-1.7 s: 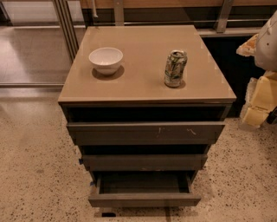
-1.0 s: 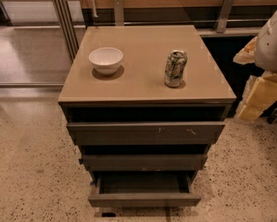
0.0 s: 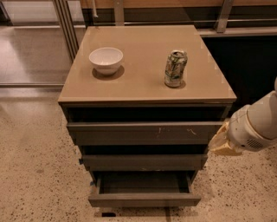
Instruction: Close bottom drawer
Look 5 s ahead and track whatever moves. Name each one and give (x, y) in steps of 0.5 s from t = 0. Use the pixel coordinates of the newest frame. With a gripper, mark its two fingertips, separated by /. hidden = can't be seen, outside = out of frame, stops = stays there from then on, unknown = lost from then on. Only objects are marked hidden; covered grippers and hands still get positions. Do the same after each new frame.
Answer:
robot gripper with yellow fingers: (209, 146)/(210, 150) (208, 146)/(210, 151) (204, 151)/(205, 155) (198, 158)/(199, 162) (192, 166)/(193, 169) (189, 173)/(190, 176) (190, 177)/(191, 180) (183, 186)/(184, 189) (177, 197)/(178, 200) (177, 199)/(177, 202) (177, 204)/(177, 207)

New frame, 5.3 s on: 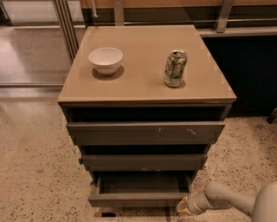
dark gray drawer: (145, 188) (145, 188) (145, 188) (145, 188) (145, 188) (144, 185) (144, 183) (144, 179) (144, 176) stops
robot gripper with yellow fingers: (177, 208)/(177, 210) (175, 208)/(176, 211) (172, 207)/(173, 210) (171, 206)/(171, 210) (168, 205)/(169, 208) (167, 200)/(167, 203) (165, 195)/(165, 197) (163, 189)/(164, 191) (162, 185)/(163, 188) (162, 186)/(162, 189) (162, 193)/(163, 196)

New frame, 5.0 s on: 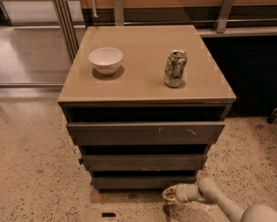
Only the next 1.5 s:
robot gripper with yellow fingers: (162, 193)/(163, 196) (165, 200)/(166, 203) (166, 202)/(167, 205) (166, 202)/(167, 206)

